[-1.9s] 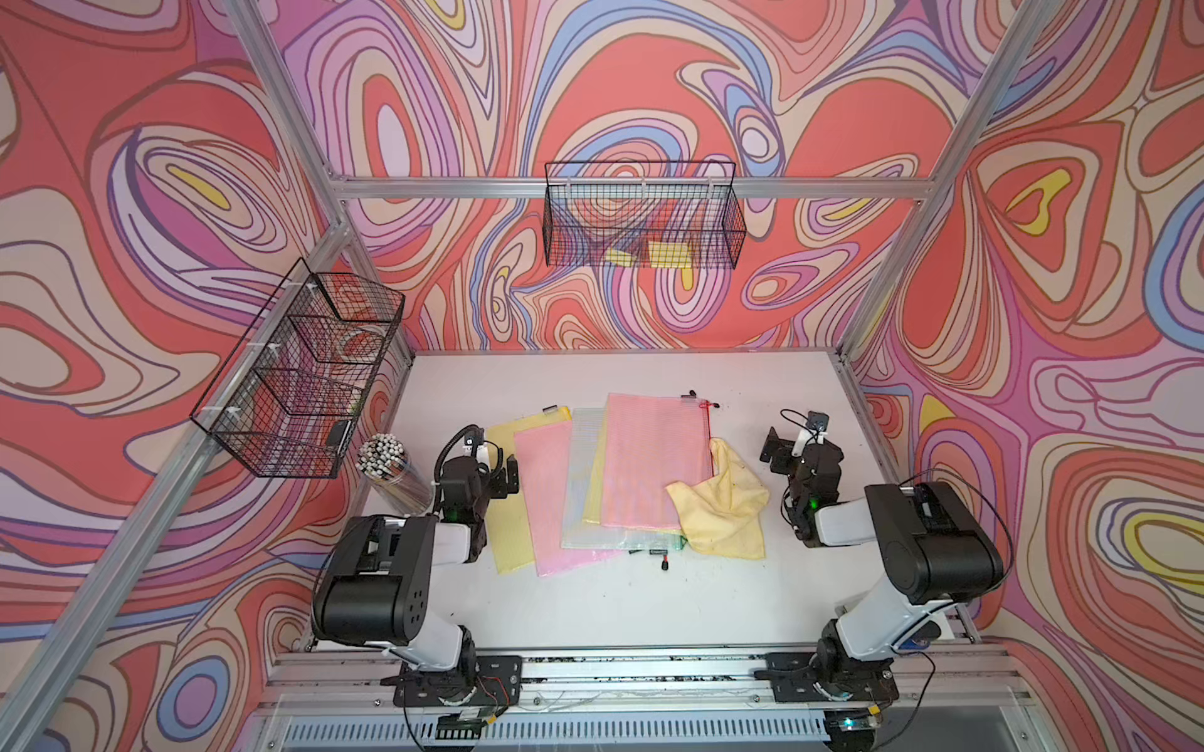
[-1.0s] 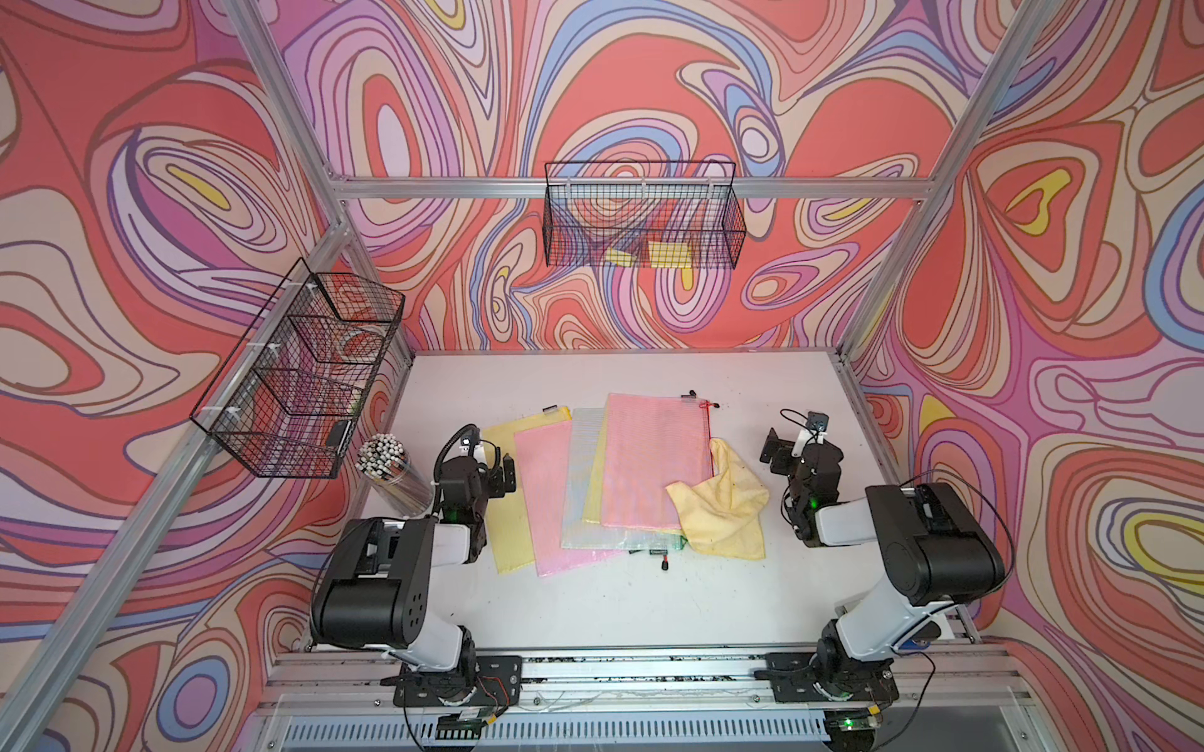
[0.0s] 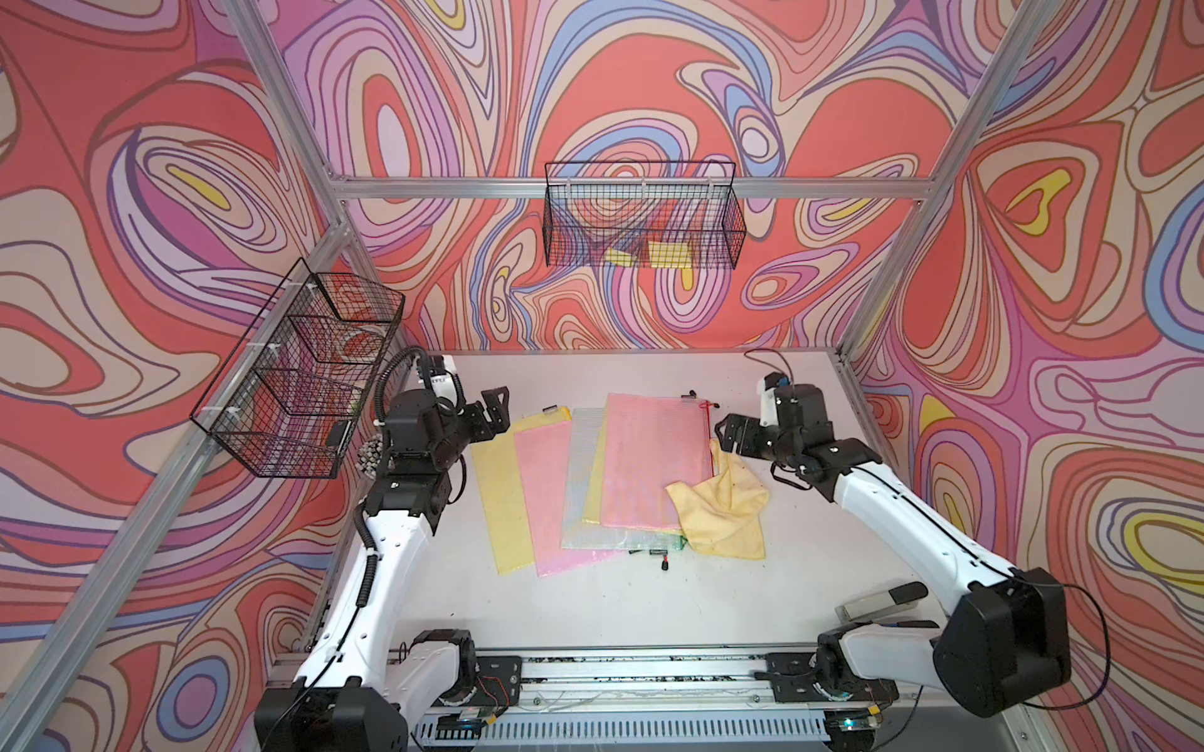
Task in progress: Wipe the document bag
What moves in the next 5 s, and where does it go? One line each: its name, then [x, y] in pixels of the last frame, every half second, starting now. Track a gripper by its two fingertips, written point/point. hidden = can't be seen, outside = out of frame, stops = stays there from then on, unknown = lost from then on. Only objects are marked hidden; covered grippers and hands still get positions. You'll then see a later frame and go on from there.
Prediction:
yellow cloth: [722, 508] [722, 508] [719, 511] [715, 511] [717, 502] [691, 468] [681, 481] [677, 487] [675, 487] [623, 483] [648, 504]
robot's left gripper: [468, 399]/[507, 391] [511, 447]/[545, 442] [526, 460]/[556, 455] [528, 463]/[558, 457] [548, 474]/[578, 469] [585, 499]/[609, 494] [588, 508]/[612, 502] [598, 505]/[616, 500] [608, 504]/[608, 503] stops
robot's right gripper: [717, 430]/[755, 436] [704, 482]/[745, 488] [693, 504]/[733, 504] [707, 504]/[722, 506] [724, 481]/[724, 481] [688, 445]/[688, 445] [680, 472]/[680, 472] [678, 481]/[678, 481] [676, 480]/[676, 480] [617, 465]/[617, 465] [630, 503]/[630, 503]

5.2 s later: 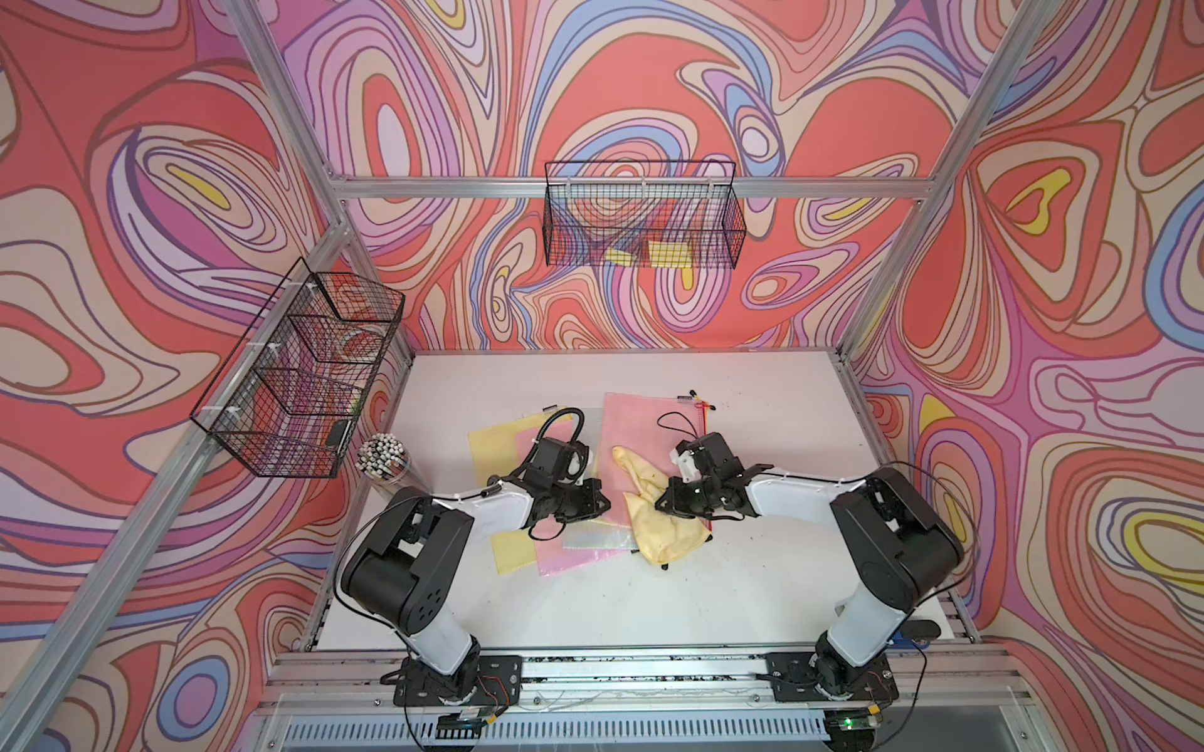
yellow cloth: [660, 513] [640, 500] [687, 498] [643, 474] [659, 474] [649, 468] [643, 462] [707, 447] [693, 437] [724, 427] [661, 453]
yellow document bag with yellow zipper: [651, 470] [651, 470] [658, 470] [658, 470] [662, 470] [664, 470] [665, 470] [670, 472] [674, 475] stops
clear document bag with green zipper: [625, 479] [625, 479] [628, 479] [632, 479] [636, 479] [638, 479] [639, 480] [641, 481] stops
robot's right gripper: [659, 507]/[659, 507] [623, 493]/[623, 493] [676, 493]/[676, 493] [637, 458]/[637, 458] [646, 469]/[646, 469] [646, 458]/[646, 458] [625, 458]/[625, 458] [697, 441]/[697, 441] [636, 428]/[636, 428] [719, 422]/[719, 422] [628, 450]/[628, 450]

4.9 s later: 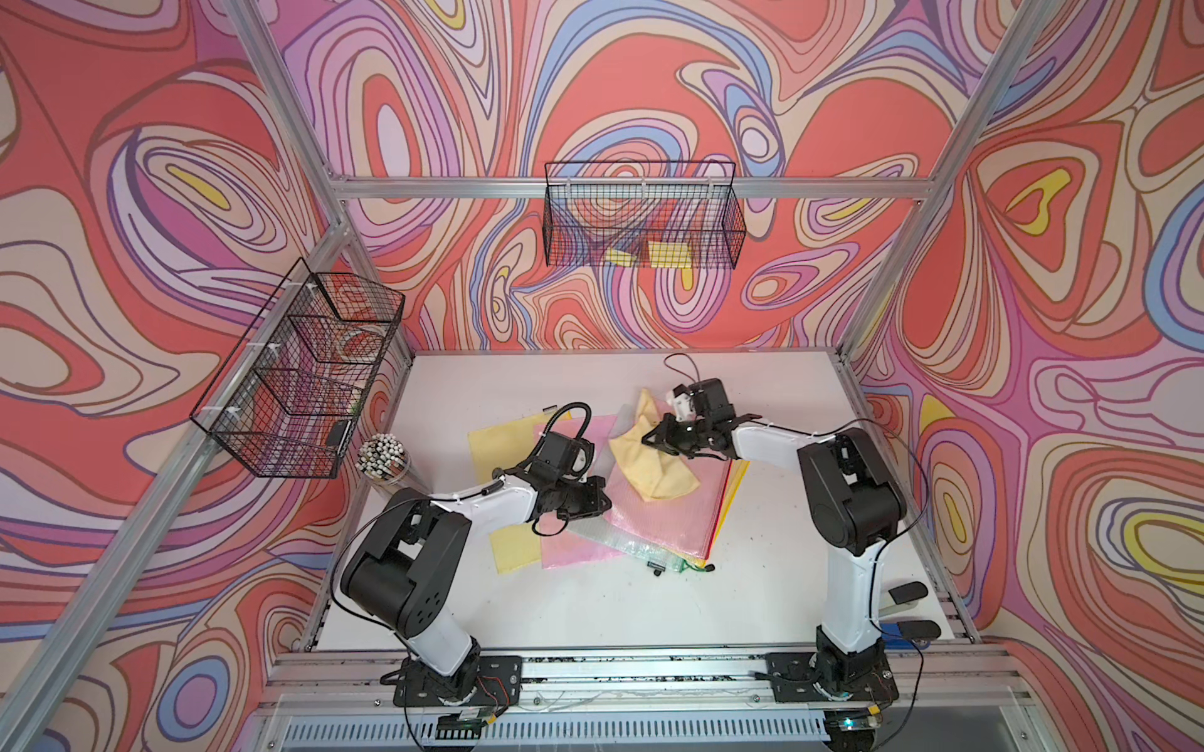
yellow cloth: [653, 451] [695, 462] [717, 459] [734, 453] [745, 450] [742, 467] [729, 459] [677, 444] [672, 461] [669, 468] [667, 470]
pink document bag with red zipper: [672, 476] [670, 476] [616, 454] [548, 427] [588, 442] [626, 456] [640, 461] stops
robot's left gripper: [610, 506]/[611, 505] [608, 507]/[608, 507] [587, 466]/[587, 466] [548, 435]/[548, 435] [667, 477]/[667, 477] [699, 466]/[702, 468] [706, 469]/[725, 481] [587, 474]/[610, 471] [585, 488]/[601, 482] [588, 490]/[602, 484] [594, 494]/[595, 493]
robot's right gripper: [644, 441]/[644, 441] [679, 460]/[679, 460] [738, 435]/[738, 435] [742, 443]/[742, 443] [756, 435]/[756, 435] [749, 447]/[749, 447] [764, 433]/[764, 433] [686, 434]/[686, 434] [677, 470]/[677, 470] stops

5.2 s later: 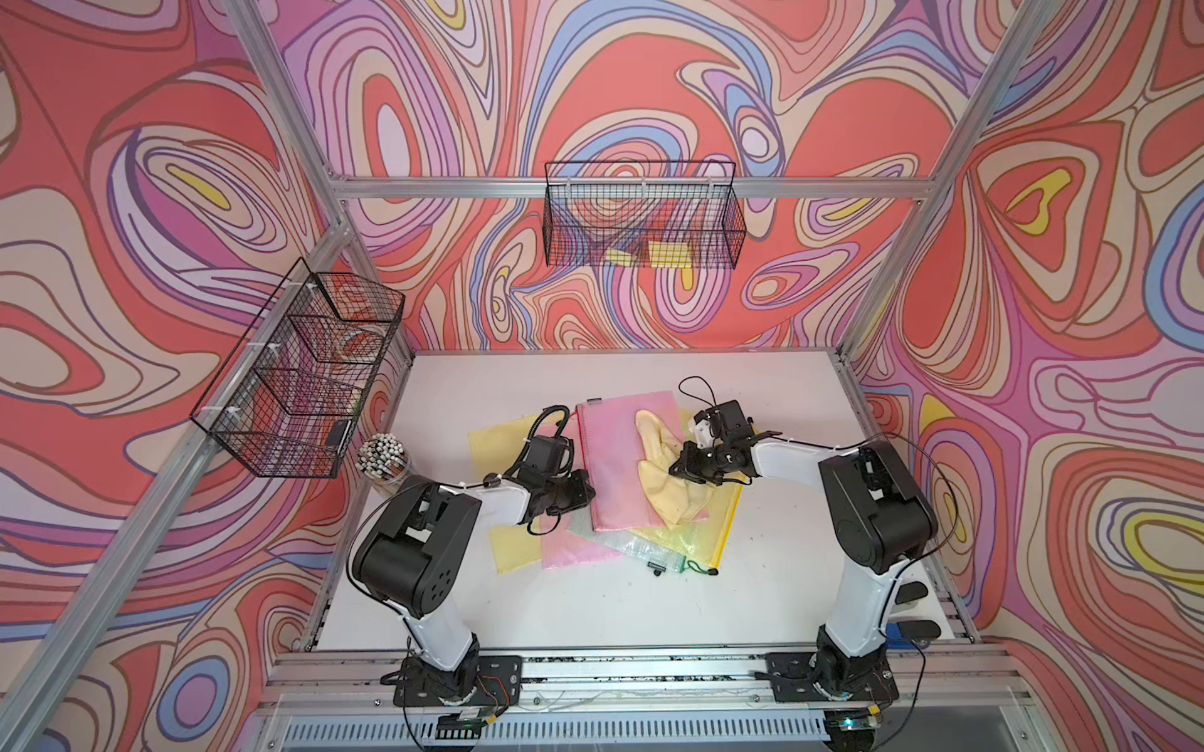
yellow cloth: [666, 470] [615, 479] [657, 494] [652, 500] [662, 504] [670, 487] [646, 464] [666, 452] [611, 443] [638, 432] [665, 421]
yellow document bag with yellow zipper: [683, 487] [683, 487] [683, 487] [683, 487] [683, 487] [683, 487] [684, 488] [685, 489] [686, 490] [695, 498] [703, 505]
robot's right gripper: [670, 472]/[670, 472] [610, 473]/[610, 473] [659, 494]/[659, 494] [604, 498]/[604, 498] [669, 499]/[669, 499] [637, 467]/[637, 467] [628, 468]/[628, 468] [650, 446]/[650, 446] [615, 440]/[615, 440] [671, 424]/[671, 424] [600, 425]/[600, 425]

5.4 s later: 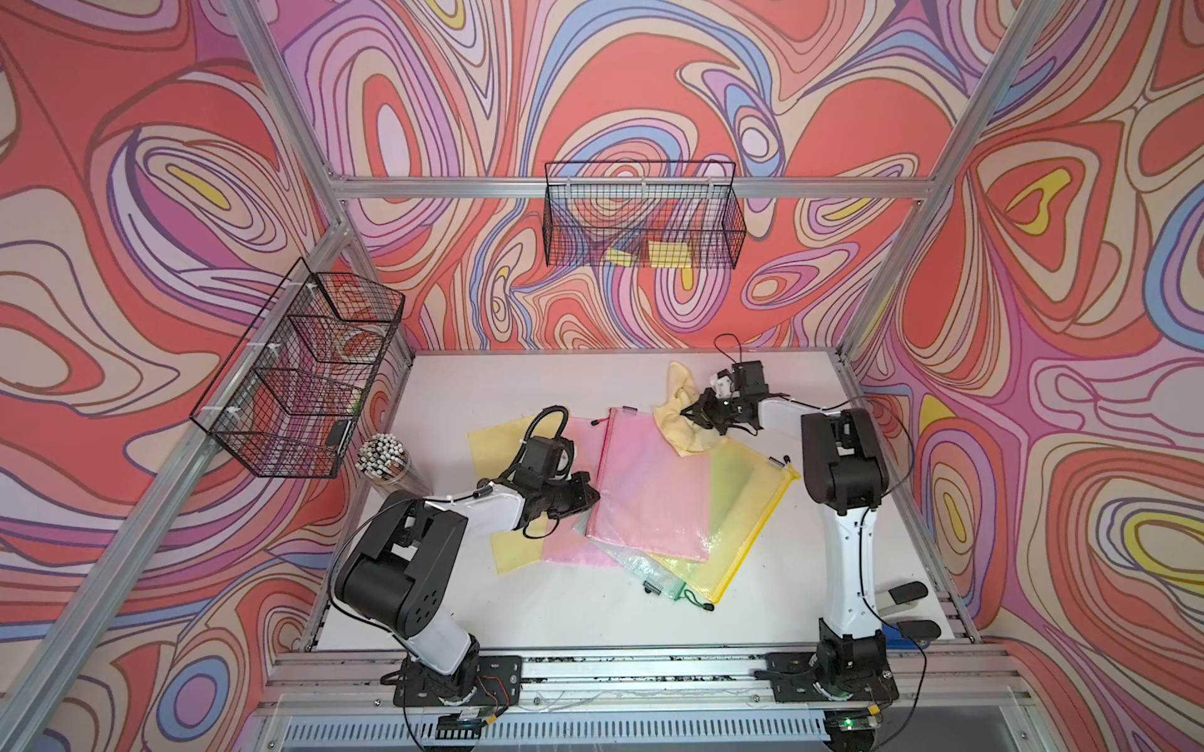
yellow cloth: [687, 412] [713, 414] [739, 420] [764, 427] [790, 434] [775, 457] [758, 502] [754, 504] [752, 504] [747, 502] [695, 488]
pink document bag with red zipper: [655, 483] [651, 476] [684, 449] [717, 422] [751, 395] [756, 395] stops
yellow document bag with yellow zipper: [709, 511] [709, 511] [707, 511] [704, 511] [702, 511] [700, 511] [698, 511] [698, 511] [698, 511] [696, 509] [681, 507]
robot's left gripper: [598, 497]/[598, 497] [599, 478]/[600, 478] [671, 428]/[671, 428] [723, 417]/[724, 416] [720, 409]/[734, 404] [666, 401]/[702, 401] [629, 475]/[658, 482] [640, 479]/[664, 485] [654, 479]/[672, 483] [660, 488]/[660, 488] [622, 496]/[623, 496]
robot's right gripper: [682, 415]/[682, 415] [719, 400]/[719, 400] [791, 386]/[791, 386] [809, 407]/[809, 407] [805, 422]/[805, 422] [785, 444]/[785, 444] [763, 488]/[763, 488] [758, 500]/[758, 500] [753, 500]/[753, 500] [746, 499]/[746, 499] [701, 467]/[701, 467]

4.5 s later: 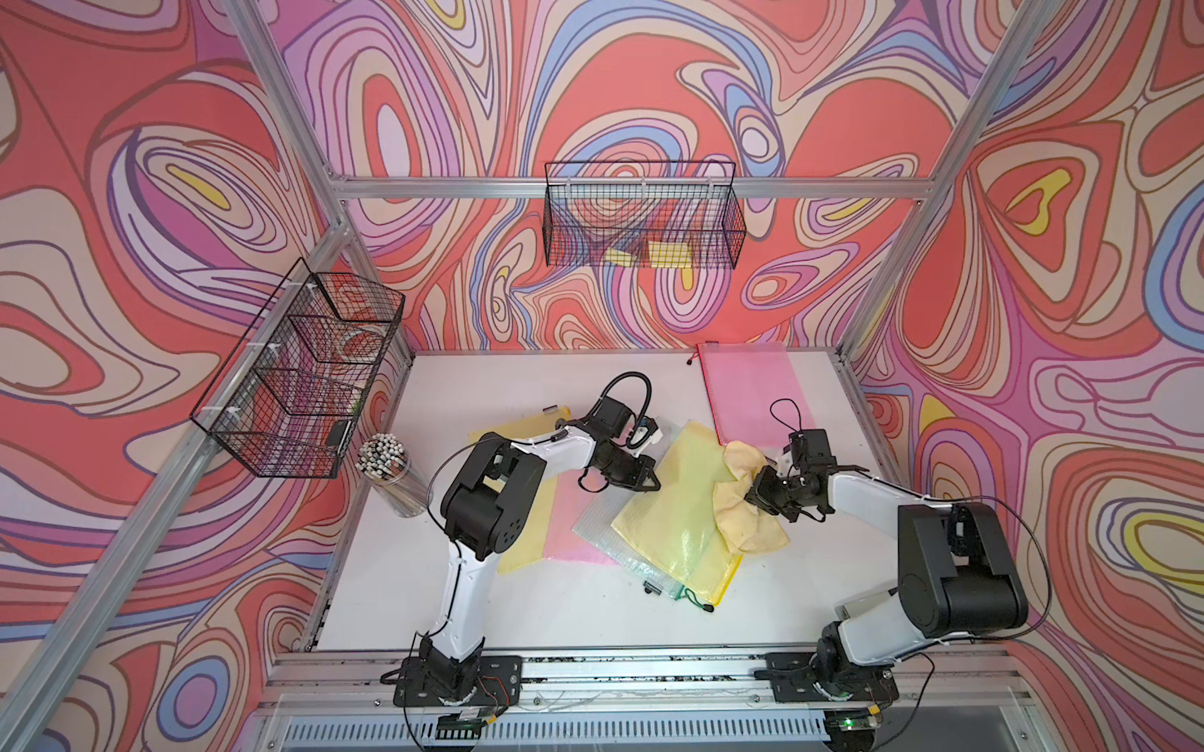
yellow cloth: [747, 502] [695, 488] [643, 475] [674, 442] [636, 453] [638, 465] [650, 478] [662, 491] [654, 494] [645, 499] [635, 505]
yellow document bag with yellow zipper: [696, 509] [681, 507] [665, 504] [660, 504] [657, 504] [656, 505] [655, 506] [655, 508] [652, 500] [650, 494] [649, 488]
robot's left gripper: [660, 488]/[660, 488] [622, 496]/[623, 496] [621, 498]/[621, 498] [616, 503]/[616, 503] [611, 508]/[612, 508] [611, 509]/[611, 509] [611, 508]/[611, 508] [611, 509]/[611, 509] [609, 502]/[609, 502] [609, 485]/[609, 485] [606, 484]/[607, 484]
robot's right gripper: [746, 499]/[746, 499] [702, 467]/[702, 467] [617, 467]/[617, 467] [682, 448]/[682, 448] [616, 442]/[616, 442] [679, 451]/[679, 451] [642, 466]/[642, 466] [661, 490]/[661, 490] [666, 487]/[666, 487] [628, 500]/[628, 500] [693, 485]/[693, 485]

